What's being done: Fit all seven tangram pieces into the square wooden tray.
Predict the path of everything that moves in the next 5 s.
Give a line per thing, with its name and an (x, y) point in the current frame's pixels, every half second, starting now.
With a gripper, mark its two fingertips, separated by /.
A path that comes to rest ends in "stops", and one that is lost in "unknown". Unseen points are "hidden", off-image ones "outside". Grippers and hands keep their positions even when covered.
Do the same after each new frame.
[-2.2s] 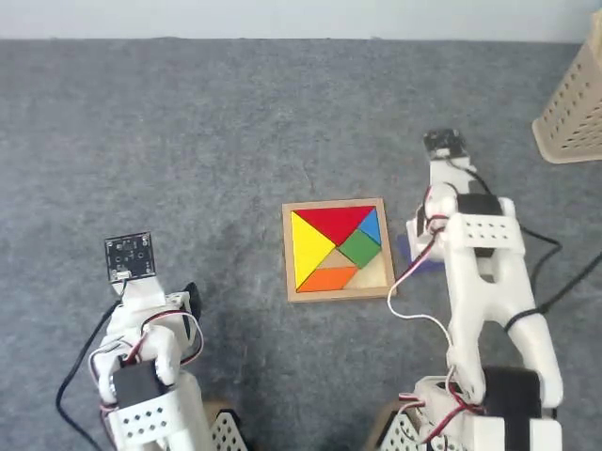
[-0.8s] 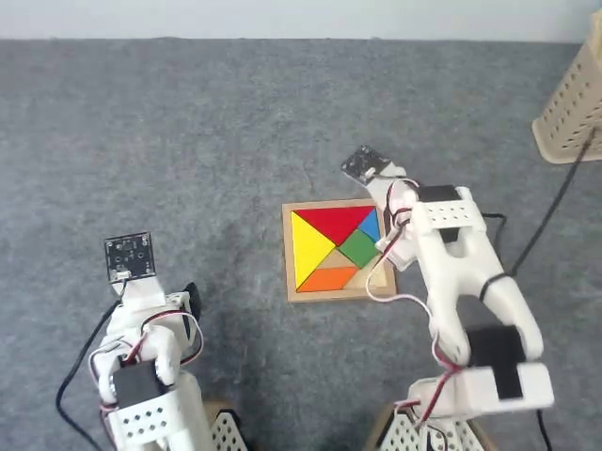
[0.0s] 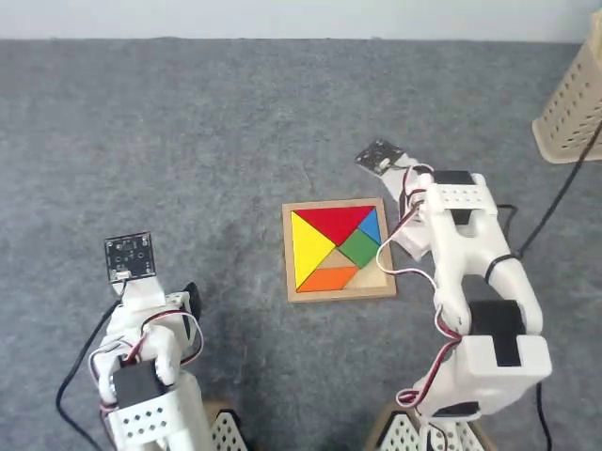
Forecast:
purple triangle tangram piece: hidden (420, 258) (423, 261) (391, 263) (350, 266) hidden hidden hidden hidden hidden hidden
right gripper: (412, 260)/(437, 240) (411, 264)/(435, 245) (410, 276)/(432, 254) (385, 278)/(399, 254) (354, 276)/(357, 252) (364, 276)/(355, 253) (367, 275)/(355, 255) (371, 278)/(360, 257) (377, 281)/(367, 260) stops

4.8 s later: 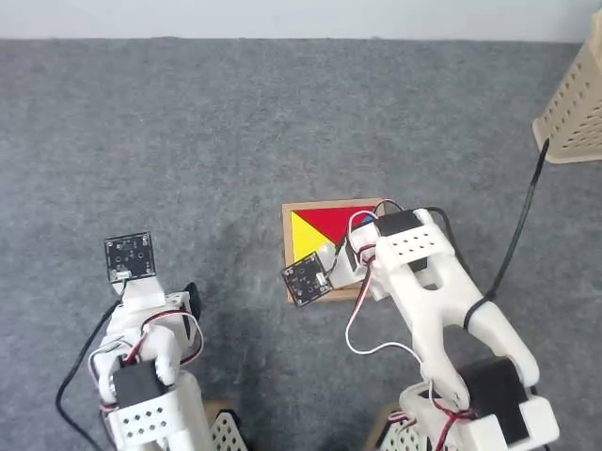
right gripper: (376, 281)/(366, 260) (375, 281)/(367, 260) (371, 280)/(367, 259) (362, 270)/(374, 255) (361, 269)/(377, 258) (362, 270)/(378, 260) (362, 269)/(376, 260) (358, 252)/(370, 247) (364, 249)/(375, 245) (375, 265)/(385, 260) (377, 268)/(388, 263)

